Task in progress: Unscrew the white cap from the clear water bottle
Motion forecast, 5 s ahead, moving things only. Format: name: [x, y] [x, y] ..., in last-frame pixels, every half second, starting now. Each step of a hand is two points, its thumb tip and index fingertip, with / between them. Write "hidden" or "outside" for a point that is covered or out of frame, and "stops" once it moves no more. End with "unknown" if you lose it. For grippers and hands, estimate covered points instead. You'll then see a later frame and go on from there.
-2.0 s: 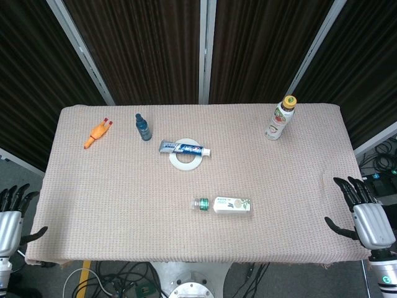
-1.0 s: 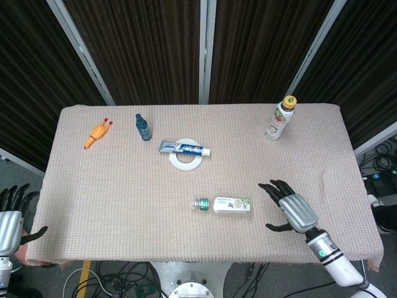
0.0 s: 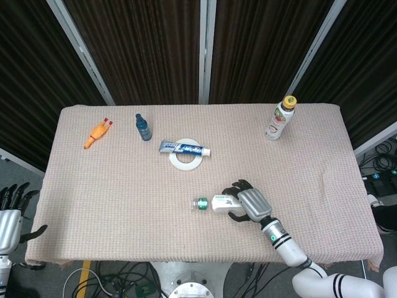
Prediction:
clear water bottle: [223, 204] [216, 199] [200, 197] [195, 193] [194, 194] stops
white bottle cap: [192, 204] [183, 198] [166, 196] [161, 192] [159, 193] stops
left robot hand: [47, 225]/[39, 191] [76, 209]/[74, 173] [130, 199]/[133, 162] [150, 201]/[154, 163] [156, 201]/[160, 163] [159, 201]/[164, 162] stops
right robot hand: [228, 213]/[222, 192] [221, 209]/[215, 188] [207, 207]/[199, 184] [202, 204]/[195, 181] stops

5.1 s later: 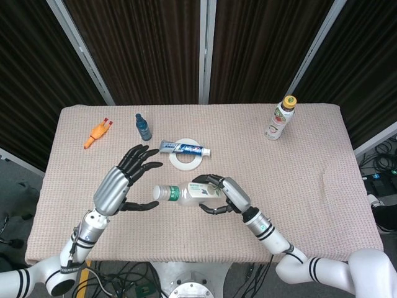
clear water bottle: [192, 193] [191, 194] [191, 194] [192, 194] [194, 192] [194, 192] [194, 192] [194, 192] [194, 192] [194, 192] [205, 191]
white bottle cap: [157, 192] [156, 193] [156, 193] [157, 193] [159, 191] [159, 191] [159, 191] [159, 191] [159, 191] [158, 190] [144, 185]
left robot hand: [159, 202]/[163, 164] [160, 202]/[164, 163] [160, 202]/[164, 163] [159, 203]/[163, 167] [156, 206]/[160, 176] [157, 200]/[162, 181] [158, 200]/[165, 183] [159, 200]/[166, 184] [159, 200]/[167, 184] [158, 198]/[165, 184] [143, 192]/[149, 178]
right robot hand: [200, 204]/[192, 181] [199, 205]/[192, 182] [199, 205]/[192, 182] [199, 205]/[192, 182] [201, 204]/[194, 181] [202, 204]/[194, 180] [202, 204]/[194, 181] [202, 204]/[194, 181] [202, 204]/[194, 180] [202, 204]/[194, 180] [212, 201]/[205, 178]

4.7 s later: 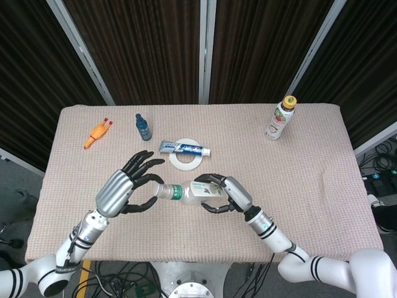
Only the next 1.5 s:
clear water bottle: [194, 192] [213, 189] [221, 190] [228, 191]
white bottle cap: [157, 190] [136, 181] [140, 192] [143, 201]
left robot hand: [156, 197]/[163, 183] [135, 189]/[140, 174] [133, 195]/[139, 173] [131, 200]/[139, 173]
right robot hand: [202, 204]/[194, 180] [220, 200]/[213, 177] [228, 199]/[220, 178] [234, 199]/[226, 179]

